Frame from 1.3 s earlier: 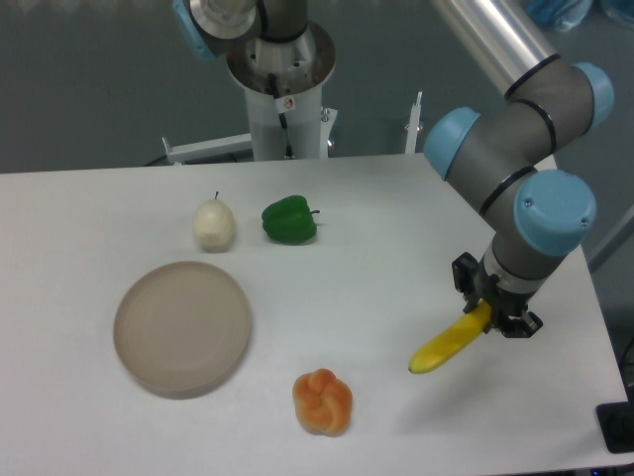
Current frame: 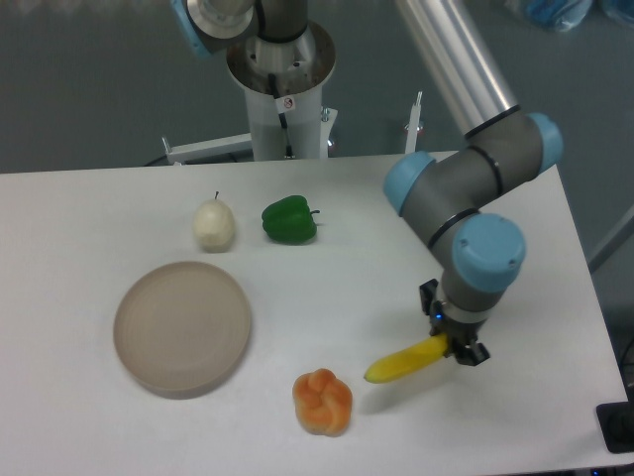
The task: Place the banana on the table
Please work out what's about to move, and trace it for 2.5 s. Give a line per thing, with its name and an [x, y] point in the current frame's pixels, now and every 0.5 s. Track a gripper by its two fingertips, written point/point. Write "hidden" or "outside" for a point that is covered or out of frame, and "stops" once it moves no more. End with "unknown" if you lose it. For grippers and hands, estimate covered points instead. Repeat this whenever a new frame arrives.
yellow banana: [408, 360] [369, 359] [362, 359] stops
robot gripper: [435, 333]/[449, 355] [398, 336]/[410, 357] [383, 328]/[403, 364] [383, 320]/[413, 371] [414, 317]/[451, 370] [437, 309]/[478, 363]

